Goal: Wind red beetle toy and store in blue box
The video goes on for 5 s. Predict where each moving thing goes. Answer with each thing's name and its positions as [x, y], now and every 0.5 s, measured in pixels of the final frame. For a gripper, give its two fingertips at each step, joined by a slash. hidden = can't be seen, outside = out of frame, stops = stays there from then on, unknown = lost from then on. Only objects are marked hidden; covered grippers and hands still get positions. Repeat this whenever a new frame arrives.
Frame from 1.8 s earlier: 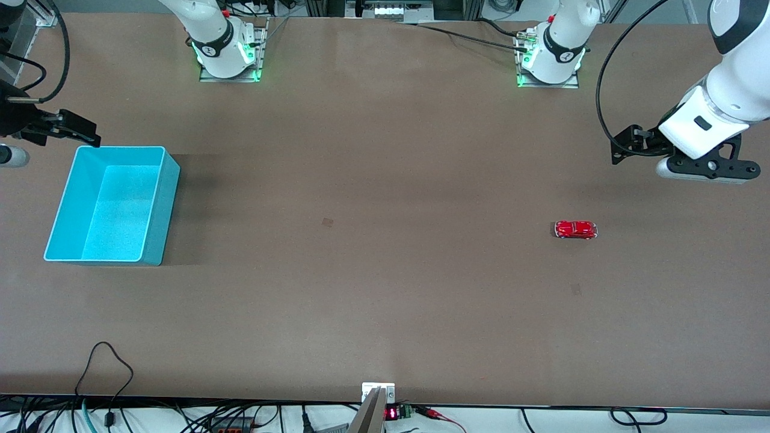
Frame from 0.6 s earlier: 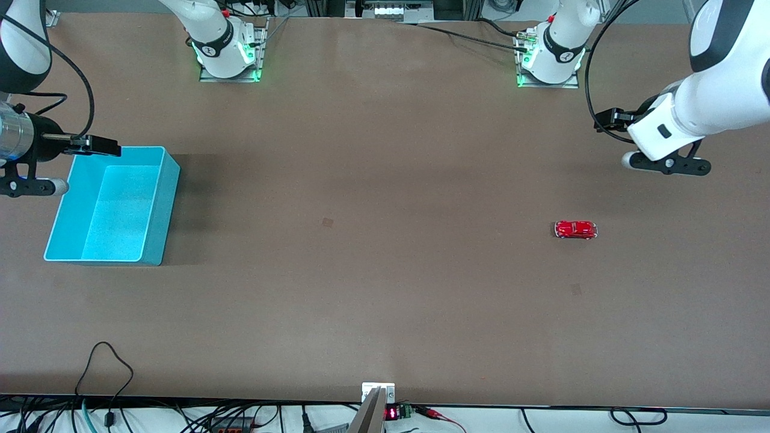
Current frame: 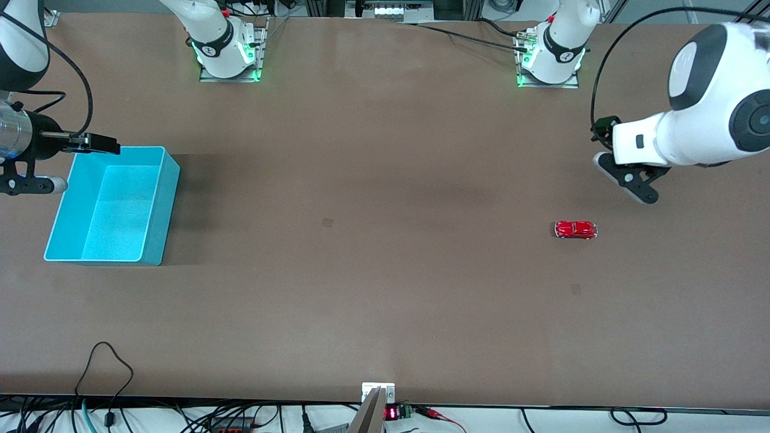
red beetle toy car: [575, 230] [575, 230] [575, 230] [575, 230] [580, 230] [603, 230] [617, 230] [536, 227] [391, 222] [244, 217] [204, 214]
robot's left gripper: [596, 138]/[628, 164] [592, 193]/[609, 225] [583, 214]/[591, 245] [581, 217]/[585, 239] [581, 221]/[583, 235] [611, 221]/[614, 235] [631, 220]/[634, 238] [649, 208]/[653, 241] [662, 185]/[675, 222] [655, 175]/[686, 206] [633, 173]/[672, 198]
robot's right gripper: [73, 147]/[116, 149] [71, 147]/[115, 149] [71, 146]/[115, 148] [72, 140]/[116, 142] [73, 140]/[116, 142] [72, 140]/[116, 142] [72, 140]/[116, 142] [72, 140]/[116, 142] [72, 140]/[116, 142] [78, 141]/[120, 143] [93, 151]/[134, 150]

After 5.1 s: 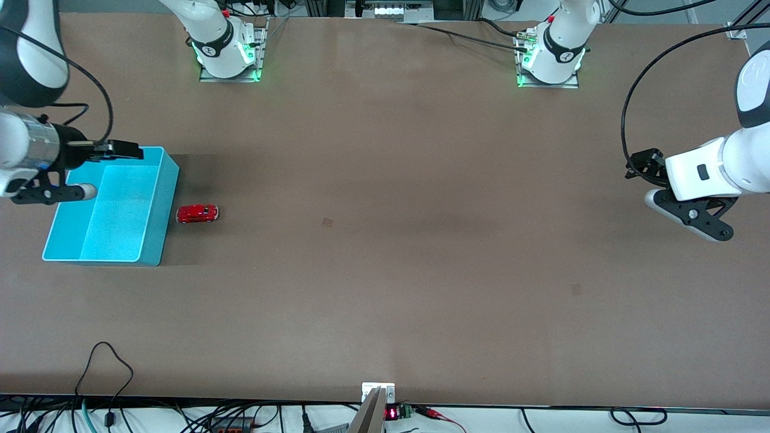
red beetle toy car: [197, 214] [197, 214] [197, 214] [197, 214] [197, 214] [197, 214] [204, 216] [169, 211] [140, 201] [124, 195] [129, 194]
robot's left gripper: [630, 174]/[670, 197] [626, 183]/[673, 189] [641, 188]/[689, 188] [634, 169]/[681, 169] [634, 165]/[681, 166] [632, 164]/[680, 165] [615, 156]/[664, 160] stops
robot's right gripper: [101, 158]/[140, 155] [147, 197]/[174, 173] [174, 212]/[190, 183] [187, 221]/[194, 191] [197, 225]/[202, 197] [199, 221]/[202, 207] [201, 225]/[210, 212] [165, 217]/[182, 209] [118, 206]/[135, 204] [114, 199]/[130, 200] [122, 198]/[137, 199]

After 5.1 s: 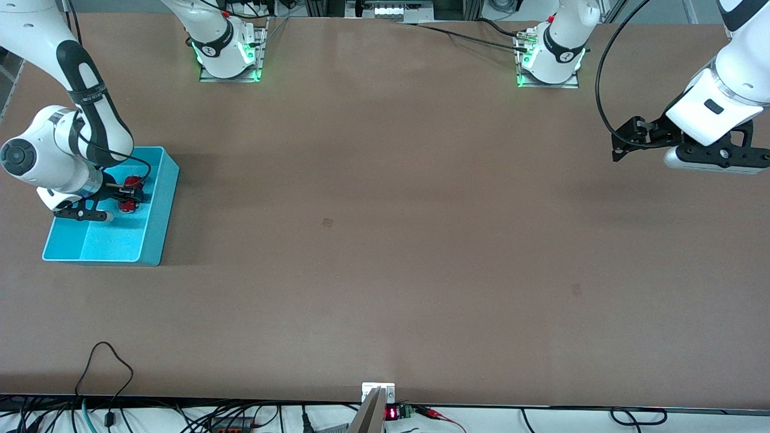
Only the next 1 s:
robot's right gripper: [121, 197]/[139, 199] [82, 197]/[117, 200] [35, 172]/[80, 171]

